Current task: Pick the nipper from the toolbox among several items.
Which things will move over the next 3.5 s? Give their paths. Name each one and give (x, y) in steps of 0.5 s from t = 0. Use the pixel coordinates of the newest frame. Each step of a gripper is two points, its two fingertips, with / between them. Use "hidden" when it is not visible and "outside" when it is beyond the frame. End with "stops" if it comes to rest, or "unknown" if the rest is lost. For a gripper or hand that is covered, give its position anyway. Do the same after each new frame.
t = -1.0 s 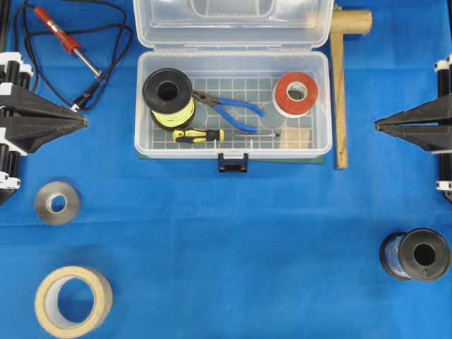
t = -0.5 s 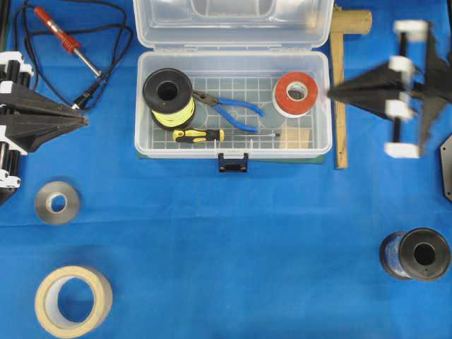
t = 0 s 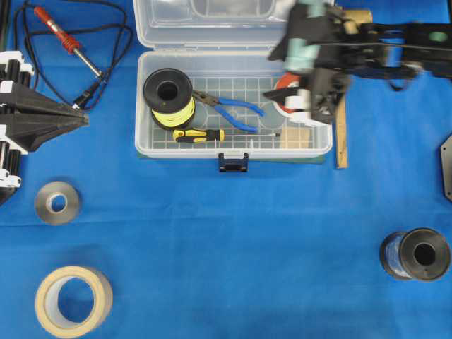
blue-handled nipper pliers: (229, 110) (229, 110) (228, 106) (225, 97) (225, 157) (225, 217) (228, 228) (228, 228)
robot's right gripper: (263, 98)/(272, 56) (239, 106)/(247, 74) (235, 103)/(237, 93) (236, 89)/(238, 79) (253, 124)/(254, 112) (240, 215)/(240, 204) (244, 225)/(244, 214) (259, 228)/(260, 185)

